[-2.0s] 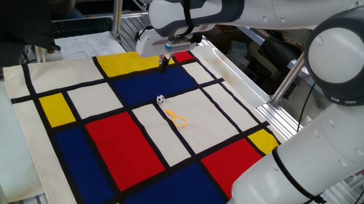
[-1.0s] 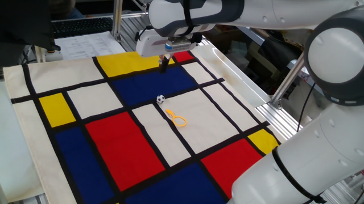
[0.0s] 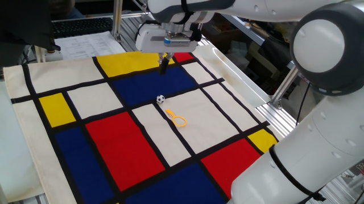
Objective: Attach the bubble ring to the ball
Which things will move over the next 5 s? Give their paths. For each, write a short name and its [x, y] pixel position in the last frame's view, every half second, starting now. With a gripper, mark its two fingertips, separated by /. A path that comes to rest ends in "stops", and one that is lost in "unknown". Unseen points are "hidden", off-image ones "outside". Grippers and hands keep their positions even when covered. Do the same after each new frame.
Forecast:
robot gripper: [162, 74]/[164, 74] [163, 73]/[165, 73] [164, 72]/[167, 72] [164, 72]/[167, 72] [165, 72]/[167, 72] [165, 73]/[167, 73] [166, 74]/[168, 74] [166, 75]/[168, 75] [169, 79]/[171, 79] stops

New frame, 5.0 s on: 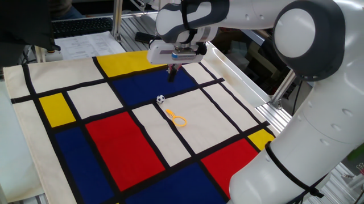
robot gripper: [169, 82]/[172, 82] [170, 86]/[172, 86] [170, 91]/[172, 91] [170, 94]/[172, 94] [170, 98]/[172, 98] [169, 101]/[171, 101] [169, 102]/[171, 102] [169, 102]/[171, 102] [169, 102]/[171, 102] [169, 104]/[171, 103] [167, 106]/[170, 106]

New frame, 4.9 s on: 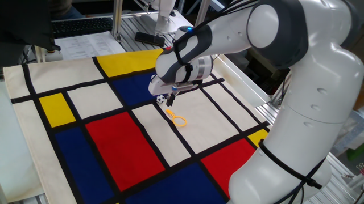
robot gripper: [168, 106]/[170, 105] [166, 108]/[168, 107] [167, 109]/[169, 108] [167, 110]/[169, 109] [167, 110]/[169, 109] [167, 110]/[169, 109] [164, 111]/[173, 108] [160, 113]/[177, 106] [160, 114]/[177, 107] stops

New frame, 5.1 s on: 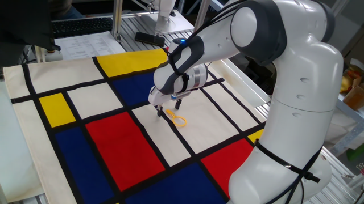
robot gripper: [159, 116]/[177, 109] [163, 114]/[173, 111] [167, 113]/[170, 112] [167, 113]/[170, 112] [167, 113]/[170, 112] [166, 114]/[171, 112] [162, 115]/[175, 110] [159, 116]/[177, 109] stops

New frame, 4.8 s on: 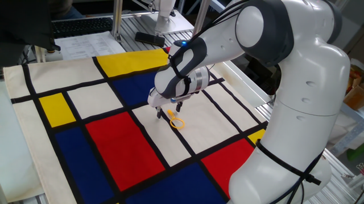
robot gripper: [159, 118]/[177, 112] [159, 118]/[177, 112] [158, 118]/[177, 112] [158, 118]/[176, 112] [158, 118]/[176, 112] [158, 119]/[176, 113] [160, 118]/[174, 113] [163, 117]/[171, 114] stops

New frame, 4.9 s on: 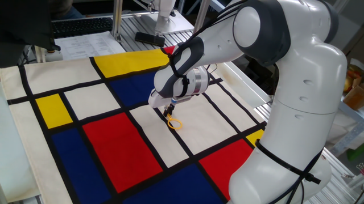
orange bubble ring: [173, 121] [175, 118] [174, 115] [171, 110] [165, 102] [162, 96] [162, 91] [160, 90] [158, 93] [158, 95] [158, 97]
robot gripper: [166, 116]/[169, 114] [166, 113]/[171, 112] [166, 110]/[171, 109] [164, 104]/[169, 103] [161, 96]/[165, 95] [159, 88]/[163, 88] [159, 83]/[163, 83] [159, 83]/[163, 83] [157, 85]/[161, 85] [156, 88]/[160, 88] [156, 89]/[160, 89]

